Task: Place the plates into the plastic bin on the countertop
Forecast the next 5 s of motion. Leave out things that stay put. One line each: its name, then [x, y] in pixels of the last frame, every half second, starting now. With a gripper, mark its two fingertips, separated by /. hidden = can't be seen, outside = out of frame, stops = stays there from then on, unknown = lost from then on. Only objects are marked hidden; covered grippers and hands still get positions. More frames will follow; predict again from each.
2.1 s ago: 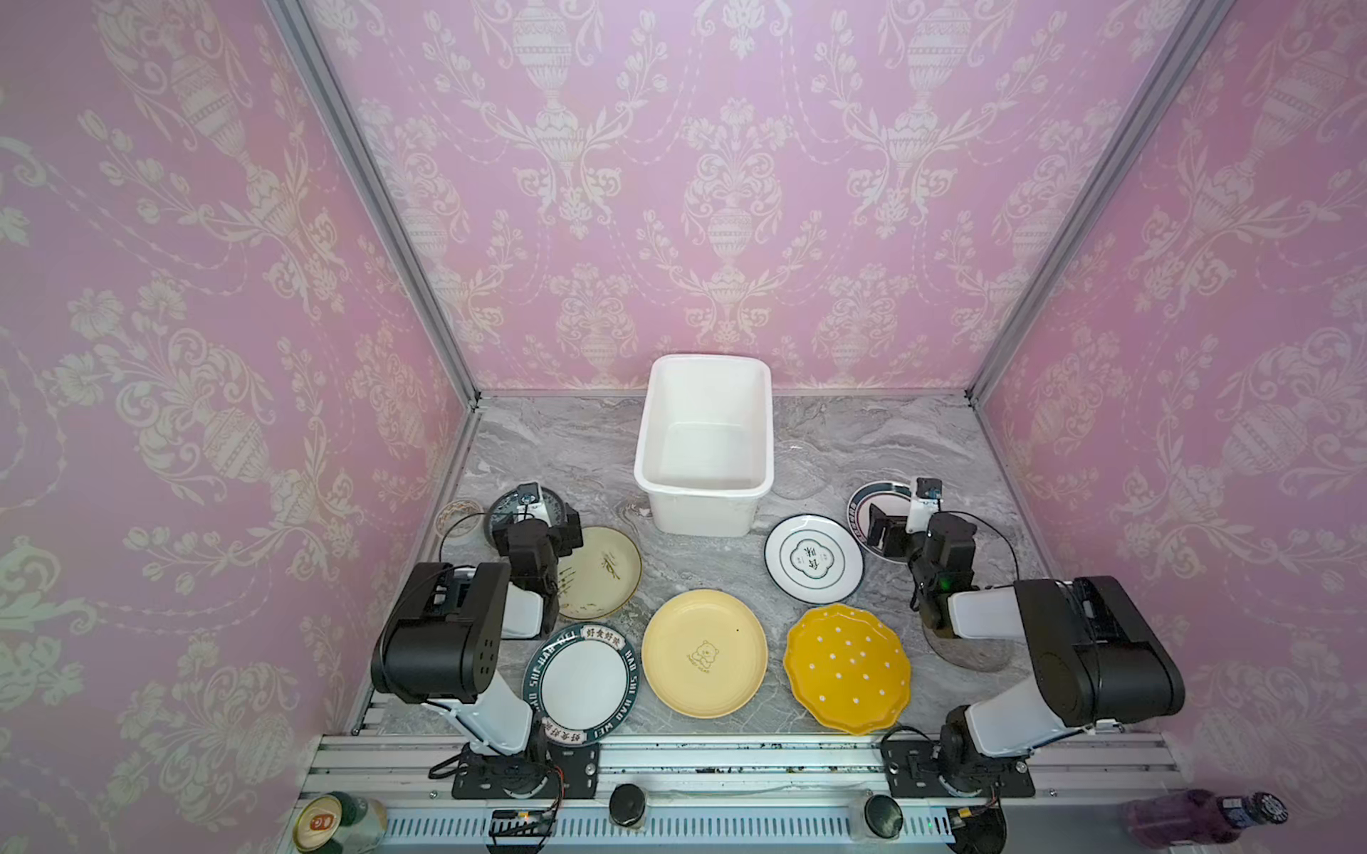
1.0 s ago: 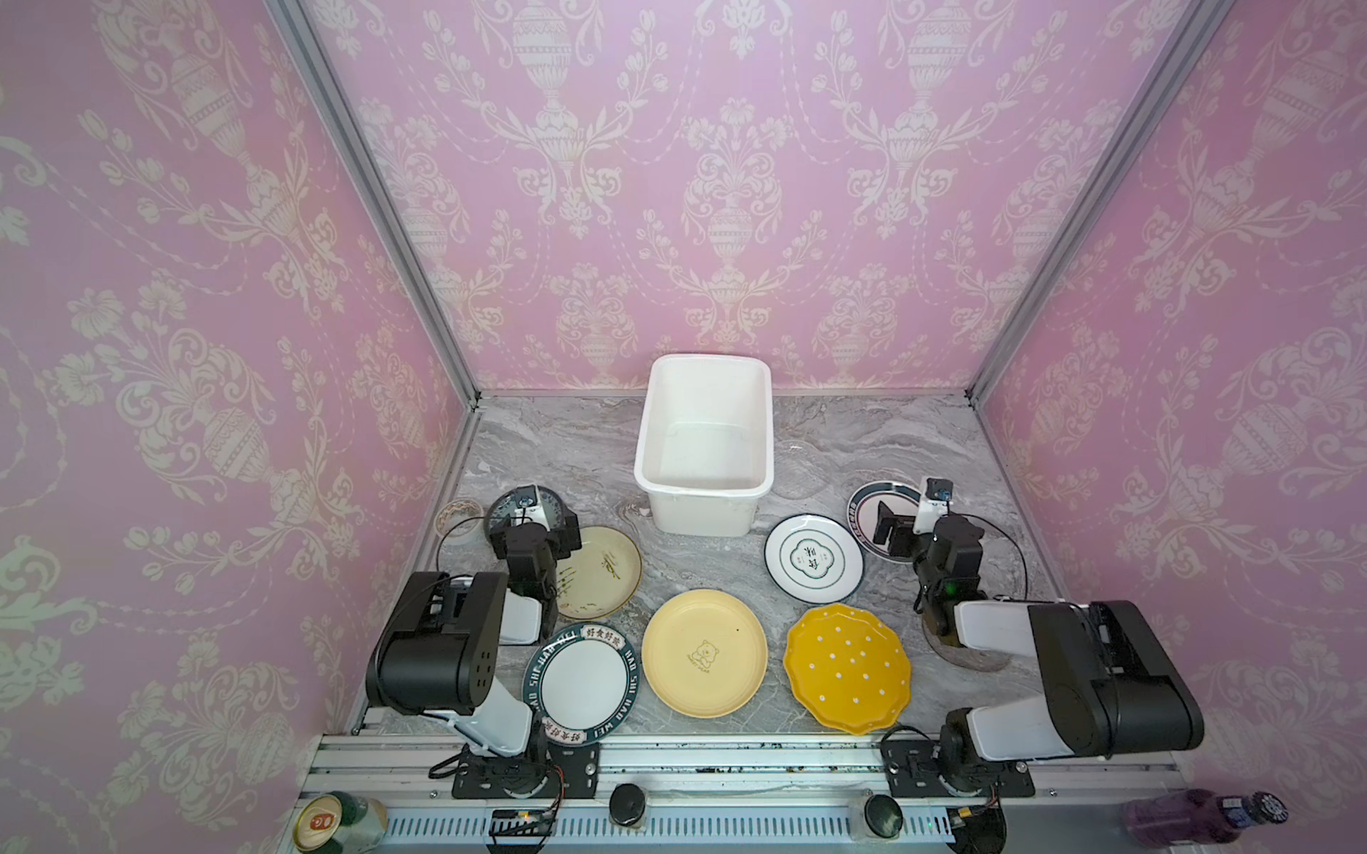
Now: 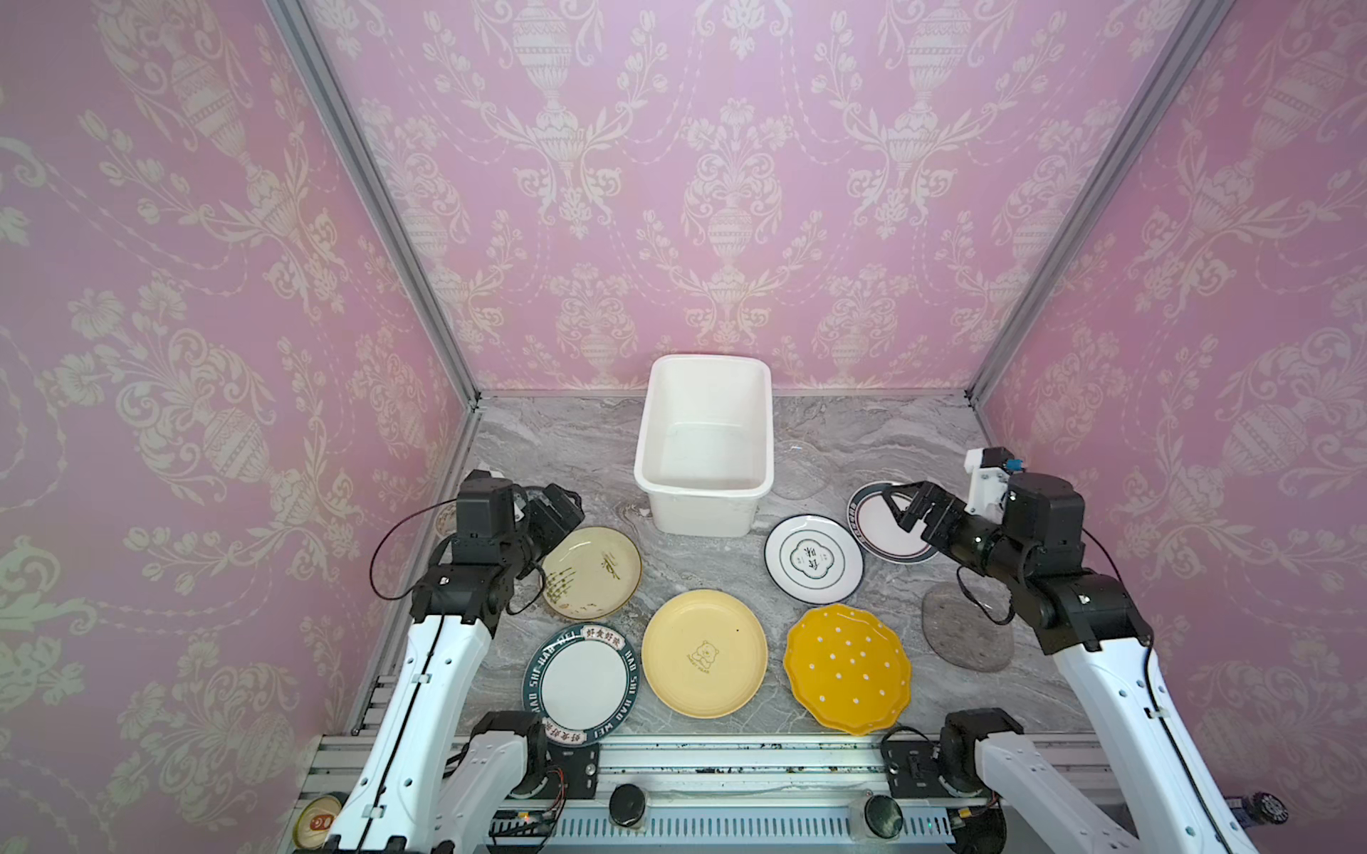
pale yellow plate: [705, 653] [705, 653] [705, 653] [705, 653] [700, 650] [698, 640] [705, 608] [705, 576] [692, 470] [707, 418] [703, 427]
robot's left gripper: [538, 536]/[577, 497] [597, 568]/[647, 540] [608, 622]/[661, 602] [616, 621]/[667, 601] [618, 619]/[669, 598] [620, 612]/[670, 590] [603, 541]/[653, 516] [568, 500]/[617, 465] [564, 514]/[614, 482] [579, 493]/[629, 462] [586, 490]/[636, 459]
robot's right gripper: [886, 490]/[926, 515] [763, 598]/[812, 595] [736, 627]/[779, 626] [736, 639]/[770, 640] [745, 642]/[757, 643] [754, 637]/[756, 637] [764, 598]/[766, 598] [768, 570]/[770, 570] [757, 479]/[759, 479] [762, 434]/[764, 435] [754, 434]/[756, 435]

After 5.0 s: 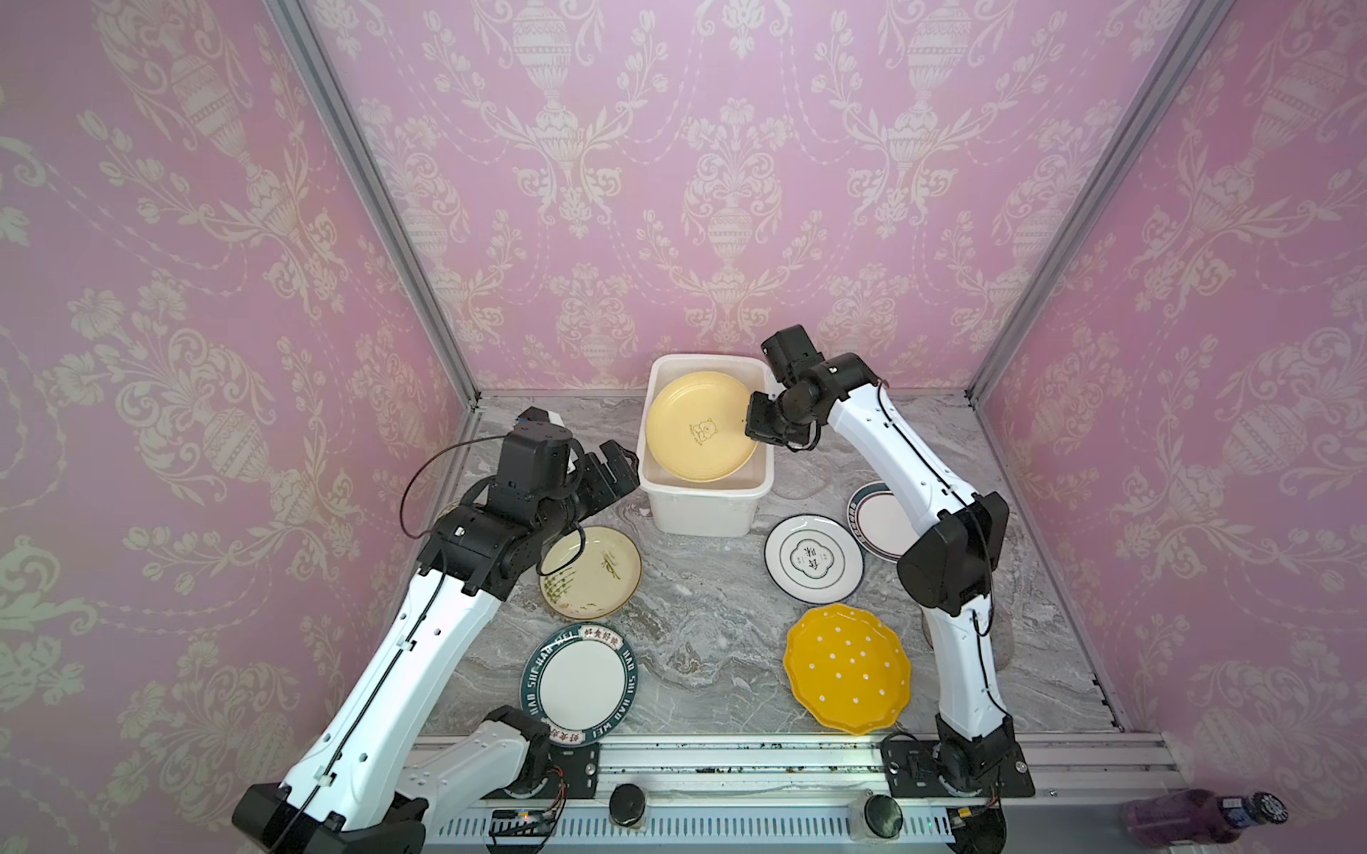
pale yellow plate: [703, 427] [705, 441] [708, 455] [710, 468] [711, 480] stops
robot's left gripper: [586, 490]/[636, 459] [591, 493]/[640, 462] [592, 498]/[642, 468] [595, 500]/[644, 470] [589, 506]/[638, 475] [586, 507]/[633, 475] [586, 507]/[634, 475] [590, 513]/[637, 481] [671, 566]/[726, 547] [735, 632]/[795, 626] [763, 656]/[820, 642]
robot's right gripper: [754, 434]/[756, 435] [760, 442]/[761, 443] [747, 453]/[749, 453] [748, 467]/[753, 466] [744, 472]/[754, 470] [731, 469]/[757, 463] [722, 453]/[758, 443] [755, 429]/[798, 422] [839, 569]/[890, 566] [884, 635]/[939, 649] [870, 650]/[926, 674]

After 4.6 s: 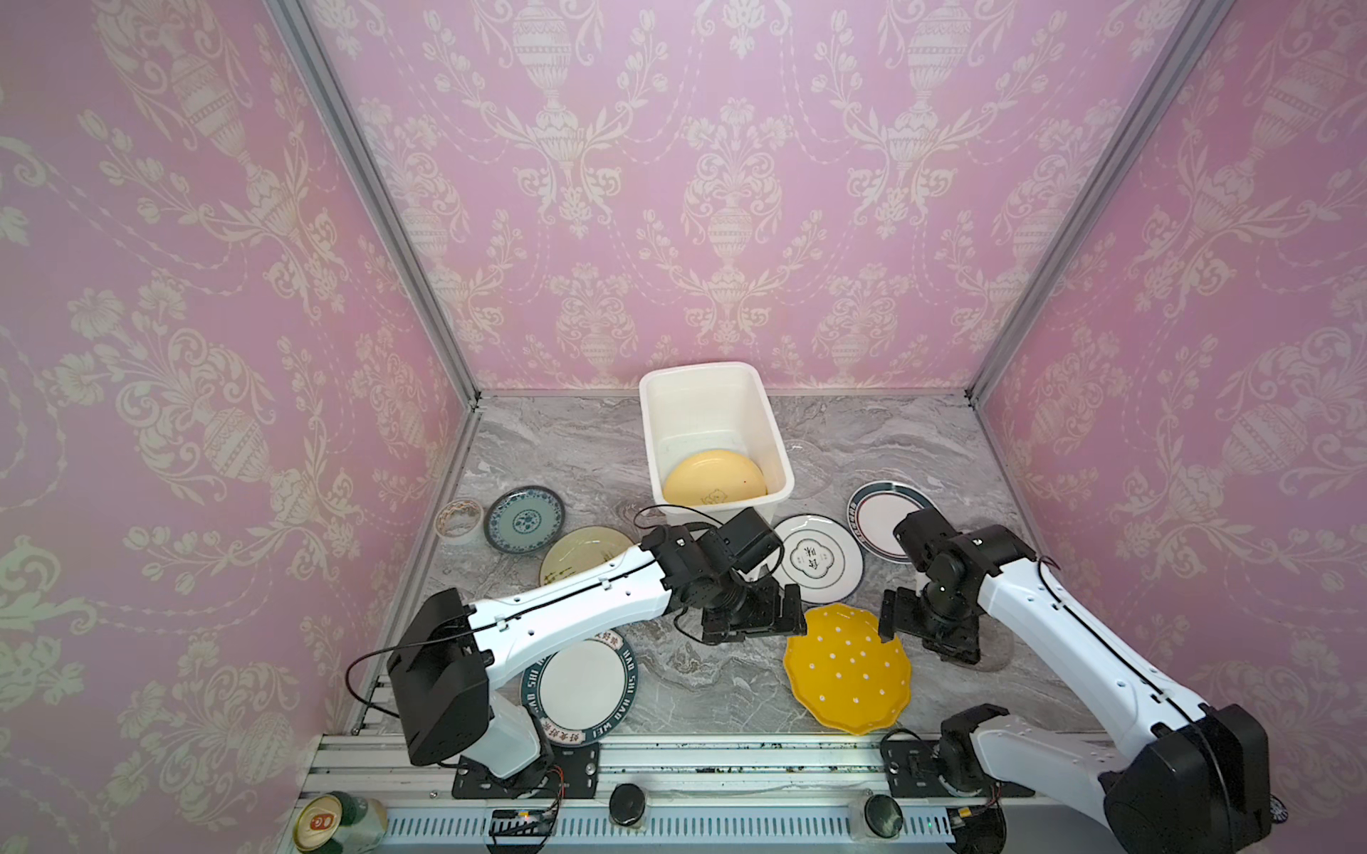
yellow polka-dot plate: [848, 668] [848, 668] [848, 668] [844, 667] [821, 665] [805, 655] [804, 652] [805, 651] [807, 651] [800, 647] [788, 635]
robot's left gripper: [745, 637]/[804, 631] [765, 658]/[822, 642] [776, 669]/[828, 647] [783, 670]/[830, 646] [767, 677]/[811, 651] [747, 665]/[784, 641] [746, 657]/[777, 636] [748, 652]/[773, 634] [753, 651]/[776, 634] [768, 671]/[788, 655] [774, 653]/[783, 646]
robot's right gripper: [885, 639]/[940, 656] [865, 649]/[921, 674] [855, 649]/[909, 673] [853, 655]/[904, 678] [833, 650]/[878, 669] [814, 652]/[856, 664] [812, 652]/[854, 665] [814, 655]/[856, 667] [817, 661]/[859, 671] [808, 657]/[848, 667] [797, 645]/[835, 656]

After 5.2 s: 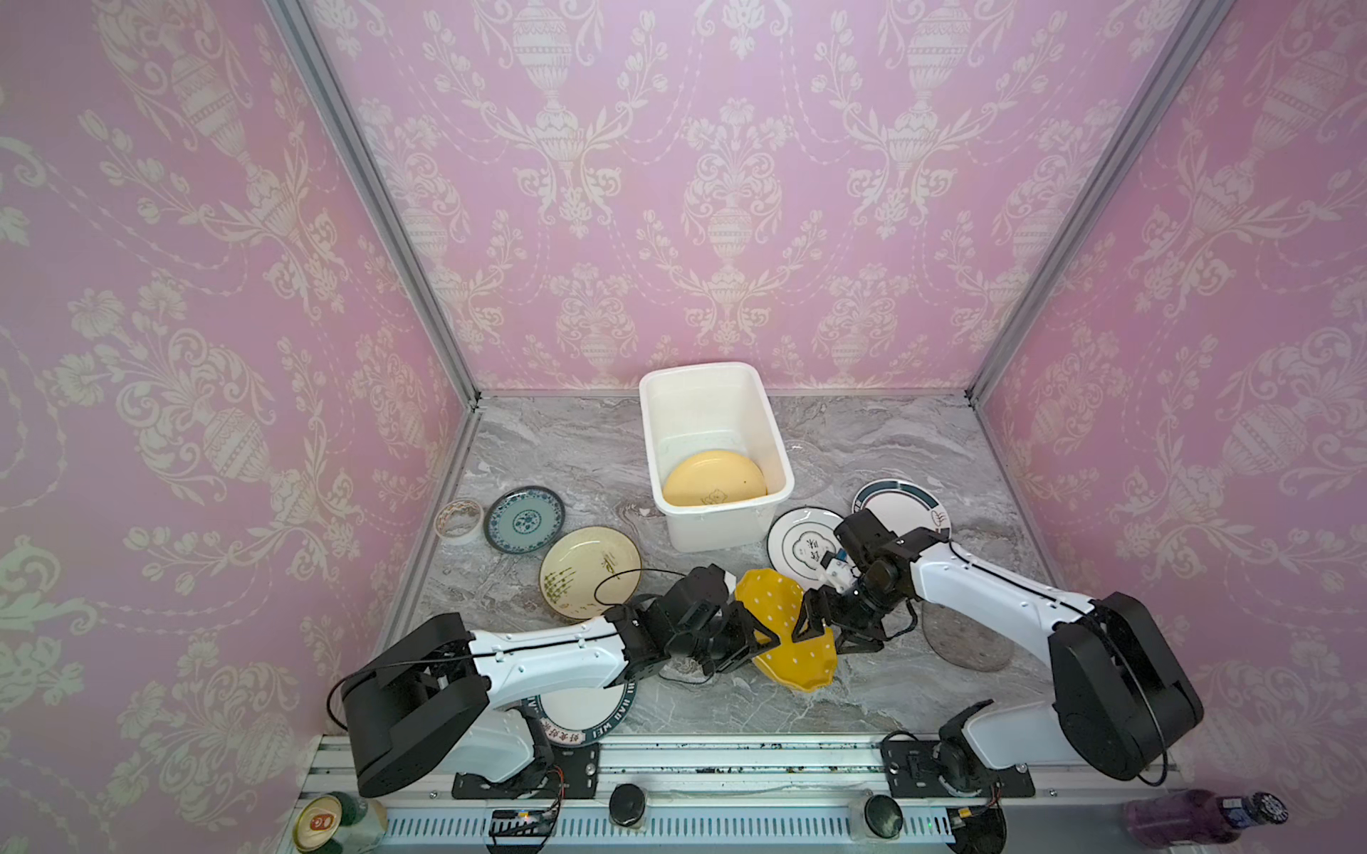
yellow polka-dot plate: [784, 628] [788, 598] [719, 509] [694, 444] [696, 436] [709, 444] [714, 458] [720, 465] [721, 467] [718, 468] [713, 478]
robot's left gripper: [770, 649]/[780, 642] [769, 623]/[779, 617] [710, 546]/[721, 543] [665, 466]/[678, 461] [670, 450]/[681, 446] [690, 454]/[700, 449] [698, 469]/[708, 465] [704, 475]/[713, 471] [703, 477]/[713, 473] stops
robot's right gripper: [793, 640]/[832, 652] [801, 598]/[842, 611] [841, 541]/[875, 556] [841, 529]/[881, 551] [832, 523]/[872, 546] [825, 527]/[865, 550] [817, 532]/[857, 556] stops

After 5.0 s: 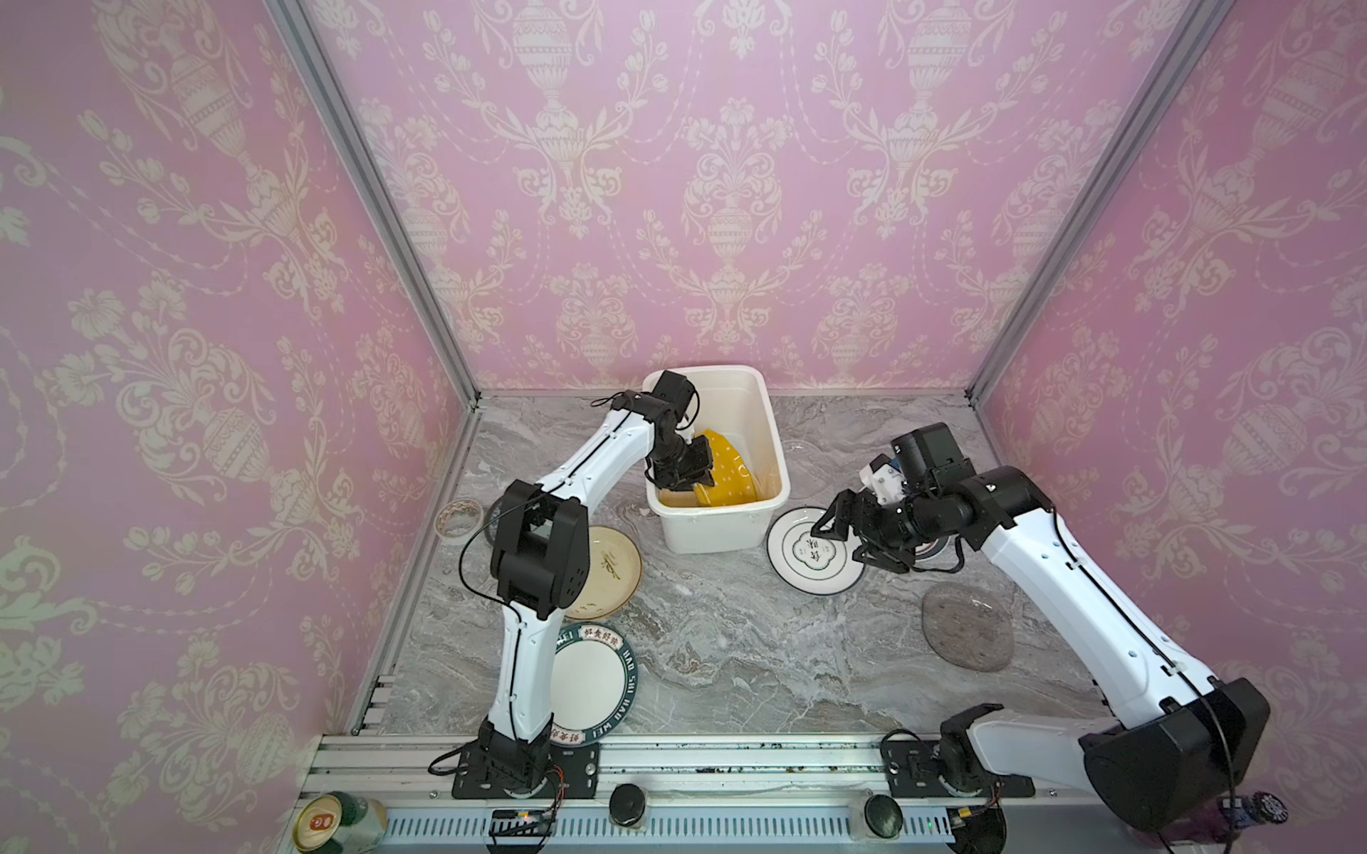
robot's left gripper: [702, 488]/[713, 483] [695, 491]/[717, 484] [685, 491]/[714, 485] [676, 498]/[715, 497] [664, 495]/[707, 497] [666, 481]/[711, 483] [674, 431]/[721, 431] [626, 381]/[691, 394] [552, 432]/[624, 436] [542, 546]/[607, 528] [494, 646]/[552, 604]
robot's right gripper: [813, 533]/[852, 556] [813, 533]/[852, 556] [812, 532]/[851, 555] [811, 531]/[849, 554] [808, 531]/[846, 554] [807, 532]/[844, 554] [812, 525]/[850, 547] [832, 490]/[871, 512] [796, 518]/[823, 531] [687, 636]/[715, 639] [618, 643]/[648, 647]

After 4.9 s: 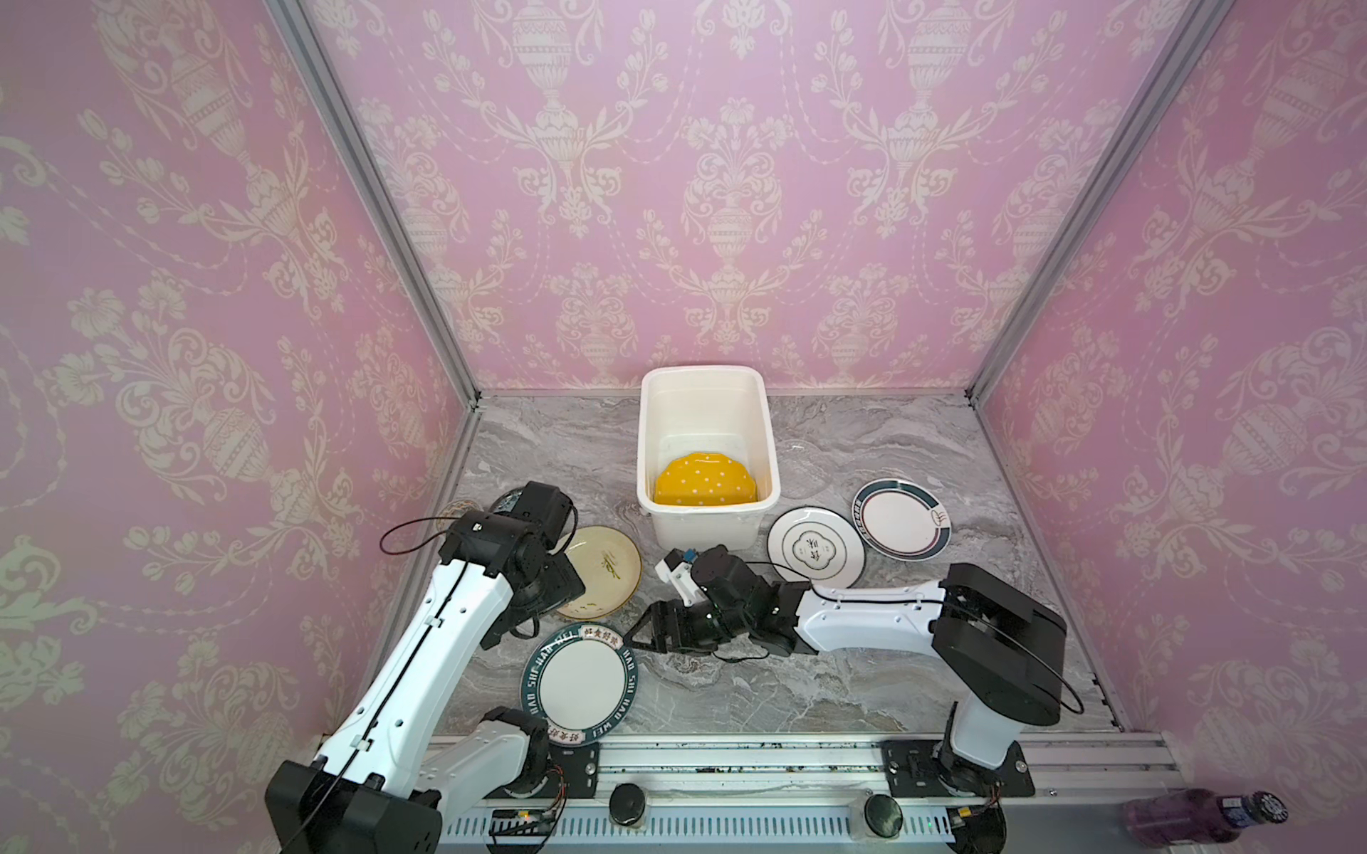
plate with lettered green rim: [581, 683] [581, 683] [581, 683] [581, 683] [585, 693] [581, 692] [577, 690] [615, 662] [662, 619] [720, 533] [752, 460]
robot's left gripper: [501, 631]/[562, 596] [490, 696]/[527, 635] [489, 700]/[519, 644] [501, 697]/[532, 651] [509, 707]/[538, 662] [513, 703]/[542, 657] [515, 701]/[543, 654] [521, 676]/[547, 624] [524, 629]/[547, 572] [550, 533]/[573, 481] [596, 459]/[630, 429]
robot's right gripper: [626, 642]/[655, 645] [614, 643]/[643, 650] [612, 649]/[641, 659] [607, 648]/[635, 659] [601, 647]/[624, 656] [603, 656]/[614, 660] [609, 659]/[611, 659] [647, 631]/[648, 631] [701, 600]/[703, 600] [750, 513]/[752, 513] [802, 430]/[804, 431]

